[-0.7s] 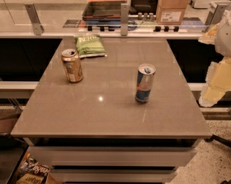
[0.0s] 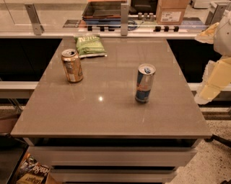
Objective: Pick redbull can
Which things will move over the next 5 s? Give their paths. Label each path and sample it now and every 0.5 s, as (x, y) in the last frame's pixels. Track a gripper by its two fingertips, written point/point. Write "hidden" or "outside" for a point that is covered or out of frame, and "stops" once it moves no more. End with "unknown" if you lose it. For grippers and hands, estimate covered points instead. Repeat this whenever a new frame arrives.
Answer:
robot gripper: (196, 38)/(198, 100) (186, 44)/(183, 100) (175, 50)/(168, 100) (166, 57)/(156, 103) (160, 64)/(151, 107) (154, 62)/(146, 107) (150, 61)/(142, 107) (147, 60)/(138, 106) (144, 60)/(135, 105) (142, 62)/(134, 105) (137, 66)/(131, 99)

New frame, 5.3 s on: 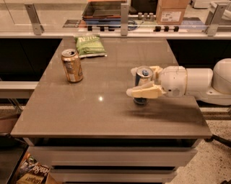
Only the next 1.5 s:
robot gripper: (132, 71)/(128, 92) (130, 73)/(127, 90) (129, 73)/(126, 88) (129, 72)/(126, 87)

